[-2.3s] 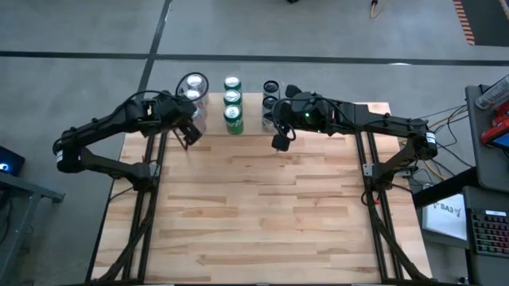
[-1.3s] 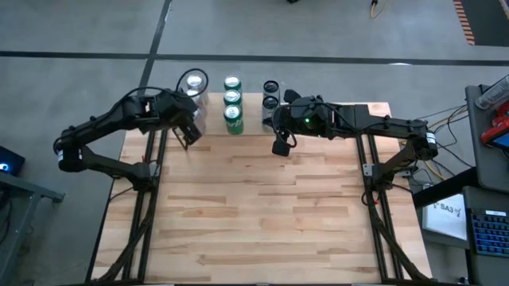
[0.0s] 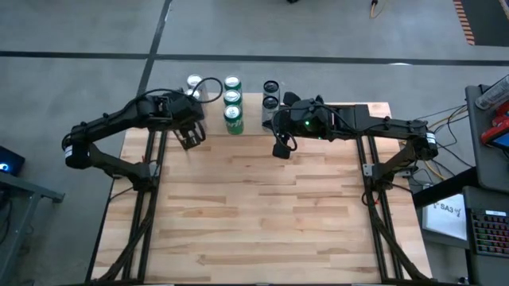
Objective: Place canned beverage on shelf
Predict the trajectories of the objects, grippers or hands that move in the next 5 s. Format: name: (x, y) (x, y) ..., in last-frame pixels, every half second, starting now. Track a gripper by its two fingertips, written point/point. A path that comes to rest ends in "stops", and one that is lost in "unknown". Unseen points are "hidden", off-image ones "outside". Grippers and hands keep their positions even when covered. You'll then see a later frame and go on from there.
robot's left gripper: (193, 120)/(193, 120) (186, 107)/(186, 107) (185, 110)/(185, 110) (186, 111)/(186, 111) (188, 112)/(188, 112) (186, 111)/(186, 111) (186, 112)/(186, 112) (187, 113)/(187, 113) (187, 114)/(187, 114) (187, 115)/(187, 115) (183, 116)/(183, 116)
robot's right gripper: (263, 125)/(263, 125) (263, 125)/(263, 125) (262, 126)/(263, 126) (262, 127)/(262, 127) (262, 127)/(262, 127) (262, 127)/(262, 127) (262, 128)/(262, 128) (262, 128)/(262, 128) (262, 128)/(262, 128) (262, 128)/(262, 128) (261, 139)/(261, 139)

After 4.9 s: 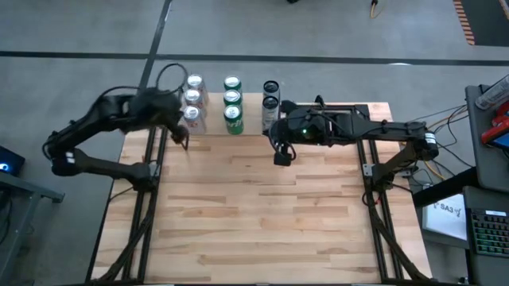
robot's left gripper: (183, 113)/(183, 113) (189, 158)/(189, 158) (189, 169)/(189, 169) (182, 166)/(182, 166) (189, 171)/(189, 171) (196, 184)/(196, 184) (197, 182)/(197, 182) (198, 176)/(198, 176) stops
robot's right gripper: (262, 133)/(262, 133) (254, 168)/(254, 168) (269, 167)/(269, 167) (295, 158)/(295, 158) (311, 162)/(311, 162) (319, 171)/(319, 171) (311, 165)/(311, 165) (309, 168)/(309, 168) (310, 159)/(310, 159) (309, 161)/(309, 161) (314, 164)/(314, 164)

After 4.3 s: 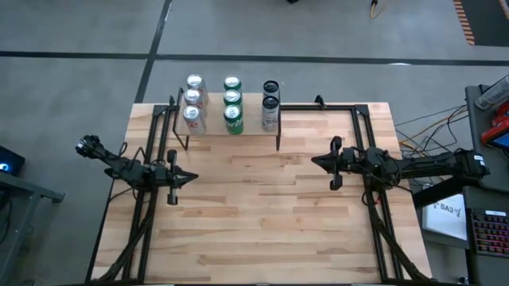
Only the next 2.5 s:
robot's right gripper: (310, 160)/(310, 160) (312, 161)/(312, 161) (319, 167)/(319, 167) (320, 175)/(320, 175) stops

